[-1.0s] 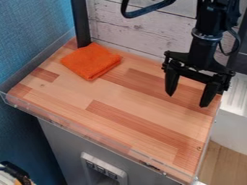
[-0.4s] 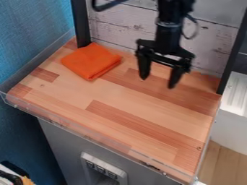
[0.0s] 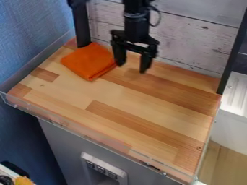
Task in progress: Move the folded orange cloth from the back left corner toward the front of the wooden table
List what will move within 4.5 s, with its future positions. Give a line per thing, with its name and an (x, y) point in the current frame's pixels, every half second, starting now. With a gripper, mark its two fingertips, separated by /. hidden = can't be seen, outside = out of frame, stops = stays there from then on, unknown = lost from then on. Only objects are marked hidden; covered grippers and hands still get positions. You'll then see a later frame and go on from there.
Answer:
folded orange cloth: (91, 61) (91, 61) (91, 61) (91, 61) (91, 62) (90, 63) (88, 67) (83, 77) (80, 84) (80, 88)
black robot gripper: (120, 66)/(142, 73) (108, 61)/(128, 68) (96, 57)/(114, 63) (92, 58)/(108, 64) (95, 63)/(106, 67) (97, 68)/(104, 71) (97, 76)/(101, 77) (93, 86)/(97, 87) (87, 89)/(96, 92) (81, 81)/(102, 88)

